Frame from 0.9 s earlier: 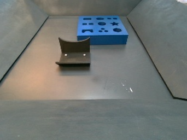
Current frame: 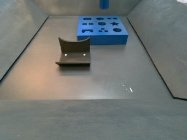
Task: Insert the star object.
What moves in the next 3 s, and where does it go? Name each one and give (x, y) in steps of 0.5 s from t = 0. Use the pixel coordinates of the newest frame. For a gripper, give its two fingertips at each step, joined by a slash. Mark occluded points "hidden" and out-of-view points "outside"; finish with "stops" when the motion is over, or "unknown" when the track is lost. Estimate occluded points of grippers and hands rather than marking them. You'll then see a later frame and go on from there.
blue star peg: (104, 3) (108, 8) (112, 12) (113, 13) (114, 14) (115, 17) (117, 20)
robot gripper: outside outside (109, 11)/(117, 10) (110, 12)/(118, 12) (111, 14)/(119, 13) (112, 17)/(120, 17) (113, 21)/(121, 21)

